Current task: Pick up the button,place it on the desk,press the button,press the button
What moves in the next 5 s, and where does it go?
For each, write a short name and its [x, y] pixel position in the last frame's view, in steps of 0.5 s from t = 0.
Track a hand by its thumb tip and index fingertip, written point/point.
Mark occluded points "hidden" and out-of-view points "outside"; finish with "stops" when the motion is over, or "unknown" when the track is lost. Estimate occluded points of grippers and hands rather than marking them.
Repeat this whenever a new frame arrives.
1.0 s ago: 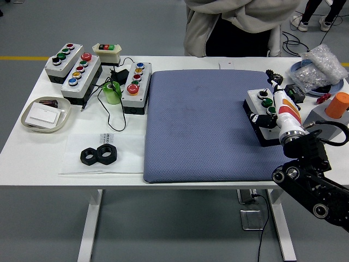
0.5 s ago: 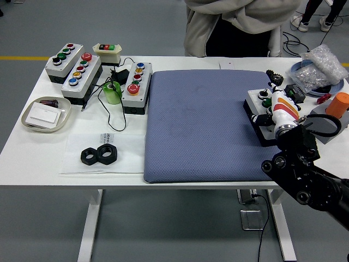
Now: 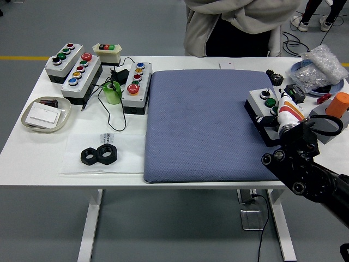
grey four-button control box: [268, 117] [270, 116] [271, 117] [254, 115] [214, 121] [195, 128] [196, 134] [199, 137] [204, 136] [209, 134] [210, 134]
five-fingered robot hand: [256, 117]/[280, 90] [259, 119]/[277, 92] [260, 120]/[274, 96] [245, 121]/[253, 95] [209, 131]/[209, 101] [194, 141]/[186, 112] [195, 147]/[185, 119] [199, 149]/[186, 119] [204, 148]/[188, 110] [212, 148]/[191, 112] [211, 141]/[191, 104]

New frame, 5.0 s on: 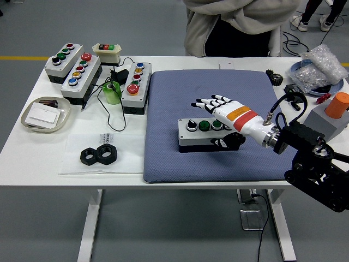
five-fingered robot hand: [211, 141]/[191, 104] [223, 125]/[219, 83] [232, 136]/[226, 119] [236, 134]/[229, 120] [235, 139]/[229, 123] [234, 136]/[227, 121] [223, 136]/[216, 121] [223, 141]/[216, 122] [222, 143]/[216, 123] [225, 121]/[222, 99] [274, 75]/[285, 52]

